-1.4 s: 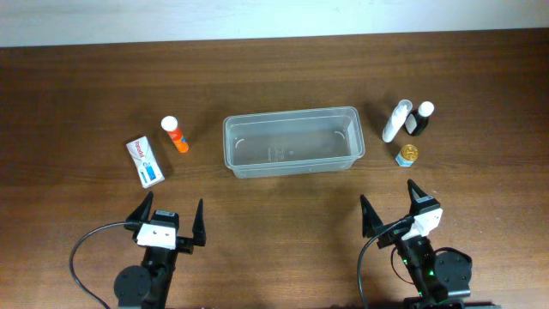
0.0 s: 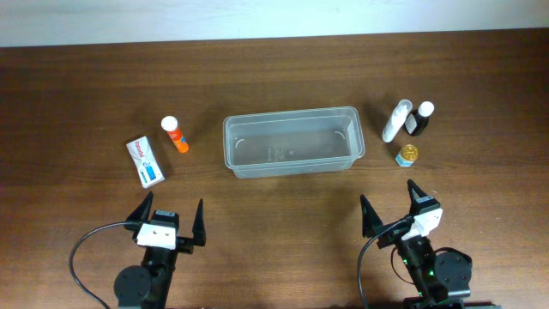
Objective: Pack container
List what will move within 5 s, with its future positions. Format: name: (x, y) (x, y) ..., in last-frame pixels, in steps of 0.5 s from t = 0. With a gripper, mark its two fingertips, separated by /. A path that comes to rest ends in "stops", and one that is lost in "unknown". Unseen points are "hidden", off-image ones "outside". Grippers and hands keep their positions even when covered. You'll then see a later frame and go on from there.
robot's left gripper: (153, 194)/(199, 200) (153, 194)/(199, 200) (153, 194)/(199, 200) (153, 194)/(199, 200) (153, 194)/(199, 200) (153, 194)/(199, 200) (153, 194)/(199, 200) (141, 196)/(188, 198) stops
robot's right gripper: (364, 198)/(404, 185) (364, 198)/(404, 185) (364, 198)/(404, 185) (364, 198)/(404, 185) (364, 198)/(404, 185) (364, 198)/(404, 185) (369, 192)/(410, 175) (381, 183)/(426, 171) (395, 176)/(447, 166) (385, 168)/(431, 162) (383, 165)/(424, 166)

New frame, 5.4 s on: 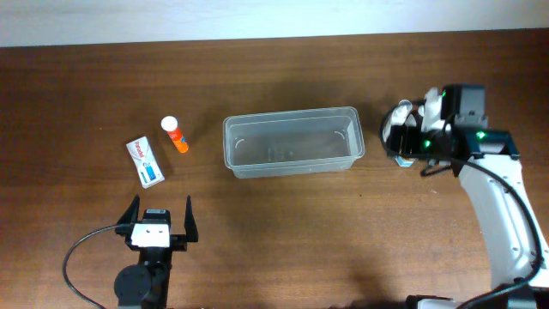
robot's right gripper: (388, 141)/(429, 146) (386, 91)/(425, 94) (389, 98)/(423, 105) (385, 106)/(417, 113) (385, 106)/(415, 111) (386, 104)/(413, 106) (379, 109)/(404, 109) (385, 109)/(404, 110) (388, 112)/(404, 112) (391, 114)/(402, 114) (398, 102)/(406, 102)

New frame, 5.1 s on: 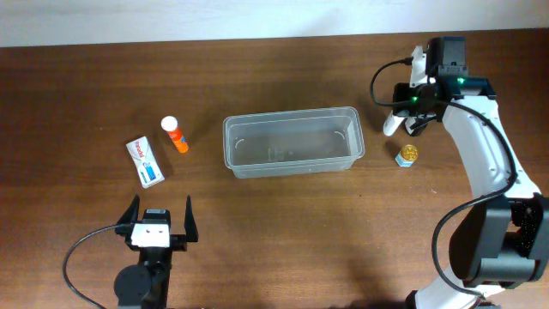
white spray bottle: (399, 115) (380, 109) (365, 108) (356, 116) (348, 120) (343, 123) stops
robot's right gripper: (398, 103)/(405, 104) (393, 98)/(400, 98) (353, 98)/(361, 96) (350, 106)/(356, 103) (342, 107)/(349, 104) (338, 113)/(344, 110) (344, 113)/(351, 110) (342, 115)/(349, 112) (340, 114)/(348, 111) (339, 115)/(350, 111) (350, 80)/(374, 74)

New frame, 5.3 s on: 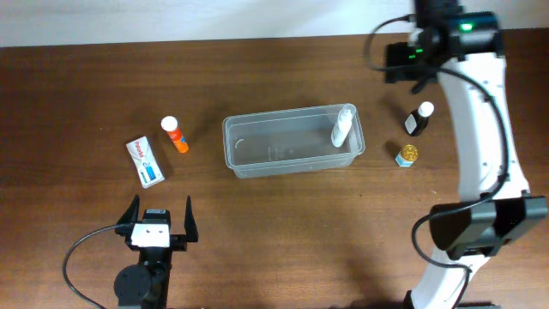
robot's right gripper: (392, 72)/(433, 72) (417, 89)/(456, 91) (403, 105)/(442, 98) (402, 117)/(438, 113) (400, 124)/(430, 120) (405, 123)/(424, 121) (410, 122)/(420, 121) (413, 102)/(422, 102) (421, 88)/(433, 88) (409, 114)/(424, 114) (408, 122)/(421, 122)

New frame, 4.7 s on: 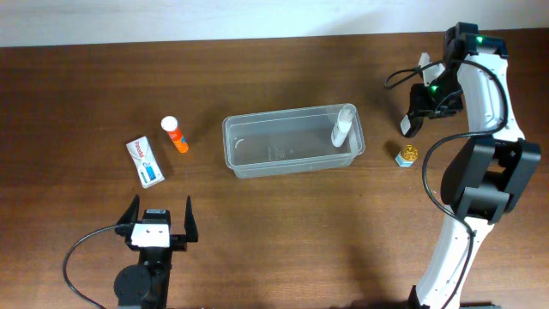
dark bottle with white cap: (413, 121) (413, 121) (412, 105) (411, 90) (397, 77) (342, 83) (323, 118) (320, 121) (323, 124) (323, 127) (322, 133)
robot's right gripper: (409, 118)/(424, 117) (409, 121)/(419, 121) (410, 121)/(418, 121) (419, 101)/(426, 101) (397, 78)/(405, 78) (336, 86)/(345, 84) (318, 121)/(327, 119) (315, 125)/(323, 123) (321, 126)/(329, 125) (320, 129)/(328, 128) (318, 134)/(328, 133)

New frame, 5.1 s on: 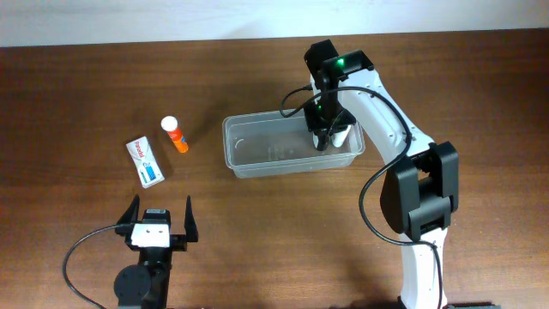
robot's right gripper: (318, 134)/(327, 132) (316, 132)/(327, 130) (319, 101)/(333, 99) (344, 68)/(377, 63) (417, 96)/(465, 110) (417, 119)/(453, 144) (399, 128)/(431, 153) (399, 133)/(428, 160) (391, 142)/(419, 167) (393, 145)/(414, 164) (393, 150)/(412, 167)

